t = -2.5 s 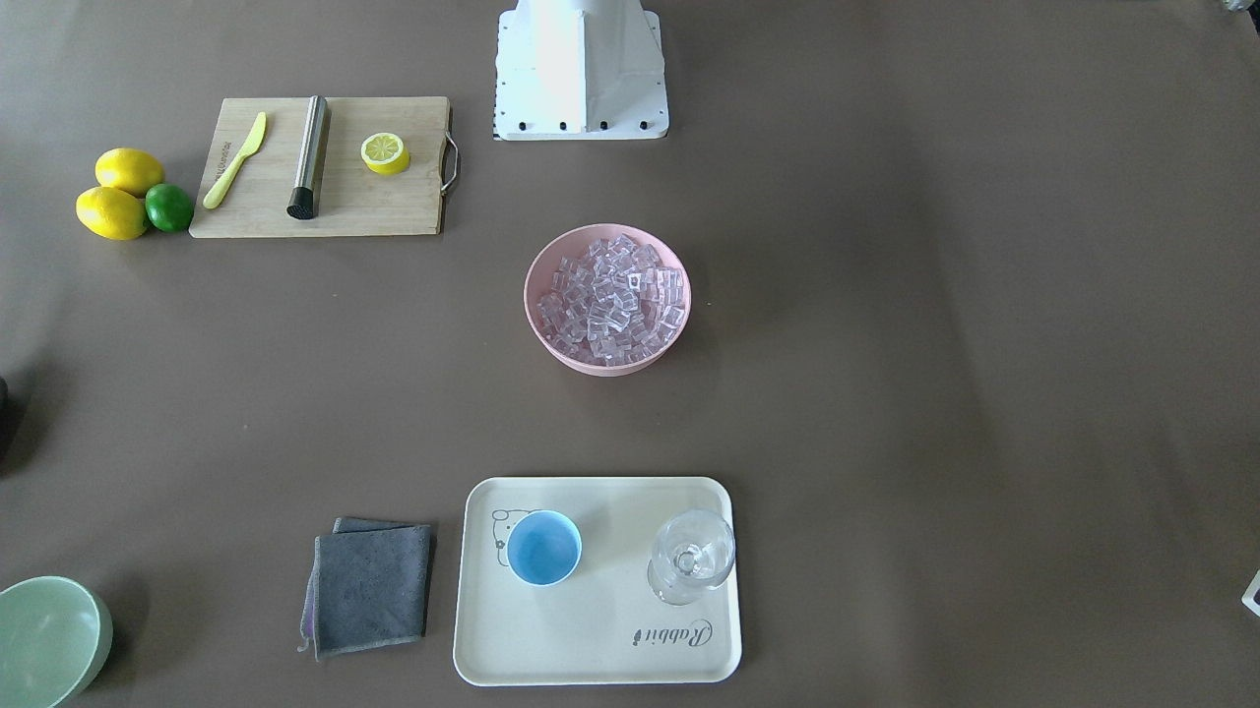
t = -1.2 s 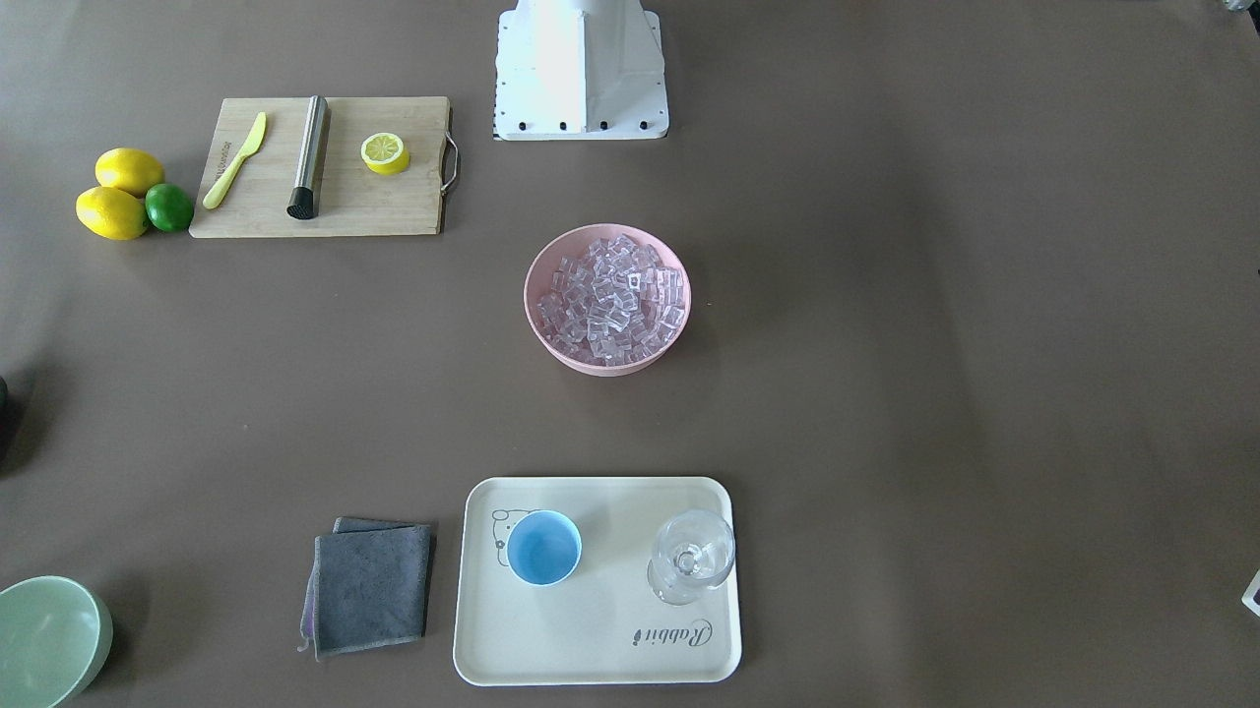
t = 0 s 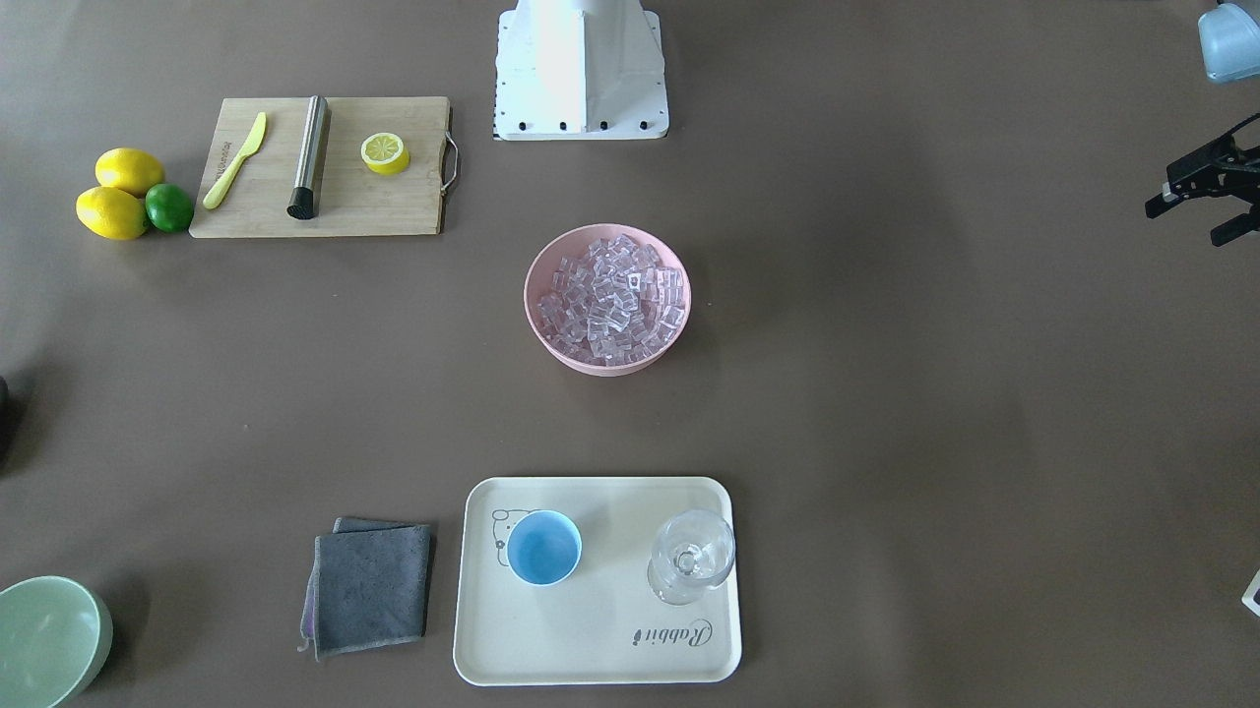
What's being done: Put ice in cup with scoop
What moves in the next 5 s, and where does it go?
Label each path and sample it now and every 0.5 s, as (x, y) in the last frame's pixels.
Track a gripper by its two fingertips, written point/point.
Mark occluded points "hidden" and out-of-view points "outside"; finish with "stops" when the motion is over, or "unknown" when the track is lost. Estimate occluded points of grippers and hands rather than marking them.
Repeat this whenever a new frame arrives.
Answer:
metal scoop: (0, 393) (0, 393) hidden hidden hidden hidden (4, 403) (3, 382) (40, 353) (192, 302) (300, 238)
robot's left gripper: (1211, 237)/(1150, 211) (1139, 266)/(1075, 230) (951, 285)/(901, 230) (863, 306)/(824, 248) (816, 334)/(786, 275) (770, 358)/(749, 302) (737, 379)/(719, 321) (708, 377)/(692, 318) (681, 360)/(670, 301) (667, 353)/(657, 294) (665, 352)/(655, 293)
robot's right gripper: outside outside (8, 323)/outside outside outside (4, 340)/outside (5, 322)/outside outside (3, 275)/outside (96, 253)/(75, 265) (236, 200)/(224, 216)

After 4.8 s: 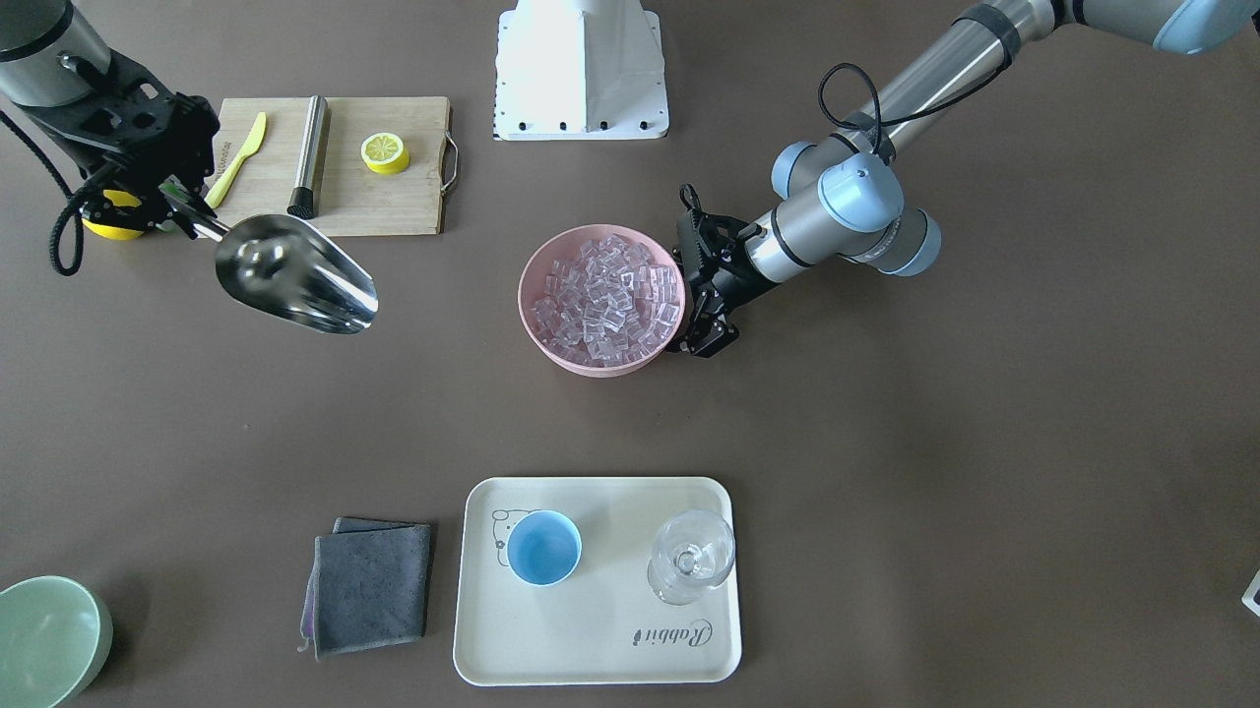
metal scoop: (287, 269) (320, 186) (361, 178) (405, 210) (450, 242) (470, 246) (489, 251) (506, 261) (523, 275) (541, 290) (558, 304)
robot's right gripper: (211, 219)/(196, 233) (226, 150)/(218, 166) (232, 154)/(226, 171) (301, 187)/(296, 205) (349, 204)/(345, 222) (380, 209)/(378, 227) (398, 213)/(395, 231) (416, 216)/(413, 233) (437, 231)/(433, 248) (456, 252)/(452, 268) (472, 268)/(468, 283)

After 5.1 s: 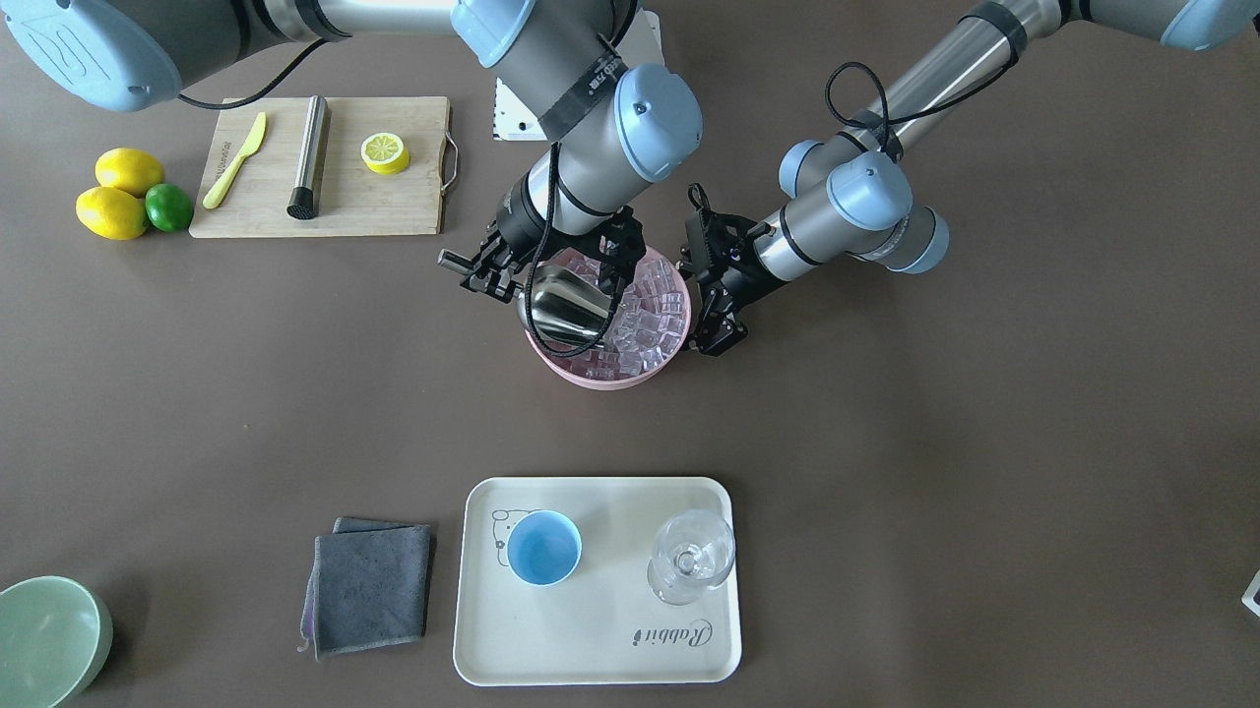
metal scoop: (561, 307) (569, 320) (577, 333) (583, 330) (587, 315) (590, 300) (522, 357) (447, 420) (372, 482) (399, 489) (433, 490)
clear ice cube: (626, 334) (630, 347) (634, 359) (638, 354) (642, 338) (645, 322) (562, 364) (471, 410) (380, 457) (403, 473) (444, 493)
robot's left gripper: (674, 351)/(663, 292) (673, 350)/(663, 292) (673, 349)/(663, 291) (708, 366)/(696, 306) (736, 385)/(726, 323) (722, 404)/(713, 341) (714, 410)/(705, 346) (722, 404)/(713, 340) (757, 390)/(745, 327) (858, 414)/(831, 349) (1033, 387)/(979, 327)
robot's right gripper: (474, 269)/(470, 284) (488, 287)/(483, 301) (496, 300)/(490, 313) (488, 297)/(481, 309) (492, 293)/(485, 305) (504, 273)/(494, 285) (498, 260)/(484, 271) (416, 308)/(400, 319) (350, 371)/(330, 381) (361, 365)/(340, 375) (387, 358)/(366, 367)

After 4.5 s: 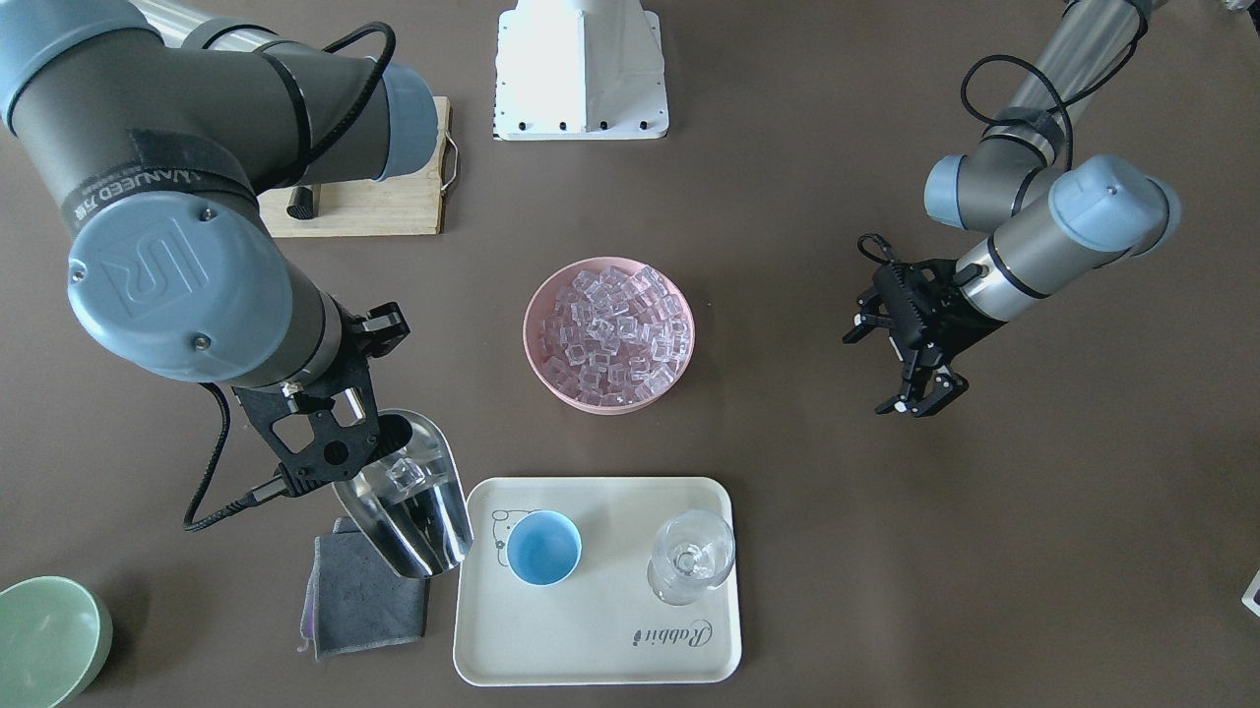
metal scoop: (402, 490) (436, 490) (471, 491) (492, 488) (486, 475) (373, 458) (219, 437) (65, 417) (69, 398) (113, 381) (141, 377)
clear ice cube: (406, 474) (448, 495) (489, 515) (525, 533) (547, 545) stops
robot's left gripper: (871, 412)/(842, 348) (1049, 386)/(992, 327) (1205, 379)/(1126, 331) outside/(1245, 312) outside outside outside outside outside stops
robot's right gripper: (362, 362)/(341, 371) (389, 359)/(369, 369) (424, 361)/(404, 371) (422, 343)/(402, 353) (411, 332)/(391, 344) (316, 350)/(294, 361) (120, 347)/(93, 353) (83, 317)/(59, 317) (123, 296)/(105, 293) (175, 286)/(159, 284) (224, 272)/(208, 271)

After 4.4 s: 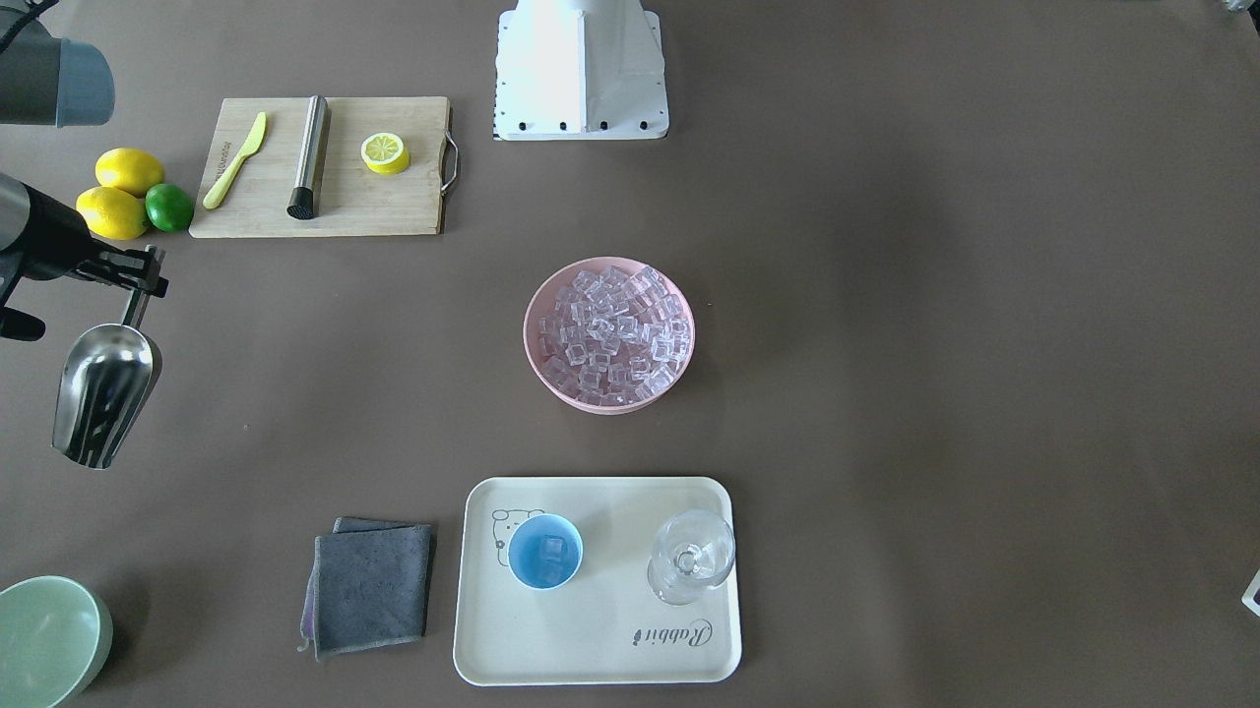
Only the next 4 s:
metal scoop: (108, 382) (136, 378) (163, 374) (189, 370) stops
robot's right gripper: (167, 289)/(151, 287) (219, 273)/(204, 272) (225, 276)/(210, 275) (220, 282)/(204, 282) (207, 287)/(173, 291) (122, 308)/(49, 311) outside outside outside

